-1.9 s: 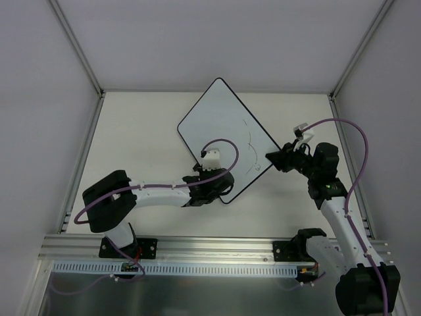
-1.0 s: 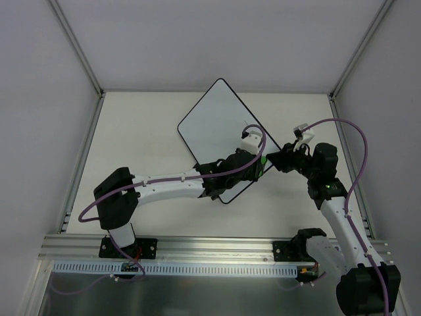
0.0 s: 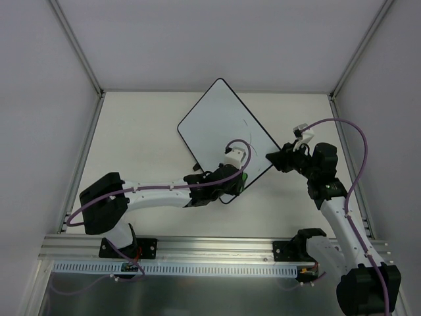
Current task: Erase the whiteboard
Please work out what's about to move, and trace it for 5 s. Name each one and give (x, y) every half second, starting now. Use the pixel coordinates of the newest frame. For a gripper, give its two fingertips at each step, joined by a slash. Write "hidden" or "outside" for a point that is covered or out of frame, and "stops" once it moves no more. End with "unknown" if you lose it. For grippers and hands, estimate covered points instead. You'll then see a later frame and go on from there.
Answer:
robot's left gripper: (239, 182)/(242, 183) (233, 183)/(236, 185) (246, 172)/(249, 174) (252, 168)/(254, 171) (257, 165)/(259, 168) (247, 174)/(249, 176) (249, 171)/(251, 174) (255, 166)/(258, 169) (246, 176)/(248, 179) (245, 161)/(248, 163) (229, 120)/(232, 121)

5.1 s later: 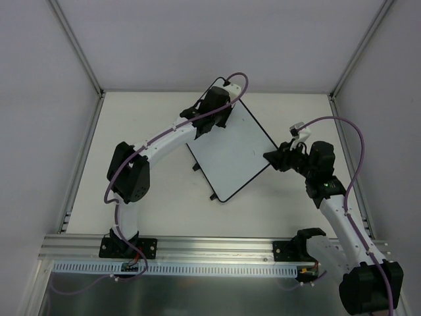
robot's left gripper: (224, 116)/(227, 117) (237, 117)/(239, 119) (247, 154)/(249, 157) (251, 170)/(253, 173) (177, 152)/(179, 152) (150, 170)/(152, 169) (139, 157)/(161, 149) (136, 151)/(159, 145) (146, 160)/(166, 155) (161, 169)/(178, 168) (163, 168)/(180, 167)
robot's right gripper: (265, 154)/(269, 152) (265, 156)/(269, 154) (265, 159)/(269, 157) (264, 159)/(268, 157) (263, 158)/(268, 156) (263, 158)/(268, 156) (261, 164)/(276, 157) (264, 164)/(282, 156) (264, 164)/(272, 160) (262, 161)/(262, 161) (267, 168)/(267, 168)

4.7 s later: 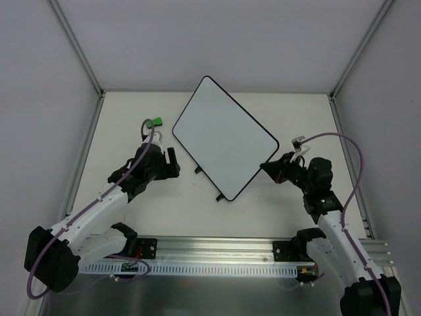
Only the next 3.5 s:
black-framed whiteboard: (223, 138) (229, 144) (234, 148) (236, 150) stops
robot's left gripper: (161, 168)/(179, 167) (164, 166)/(180, 165) (162, 163)/(178, 162) (161, 162)/(177, 161) (158, 160)/(177, 159) (138, 148)/(163, 148) (84, 164)/(113, 163) (77, 187)/(105, 185)
robot's right gripper: (263, 164)/(263, 163) (269, 172)/(269, 171) (274, 176)/(275, 176) (275, 179)/(279, 179) (274, 180)/(293, 178) (314, 166)/(343, 169) (340, 178)/(376, 184) (336, 179)/(371, 183)

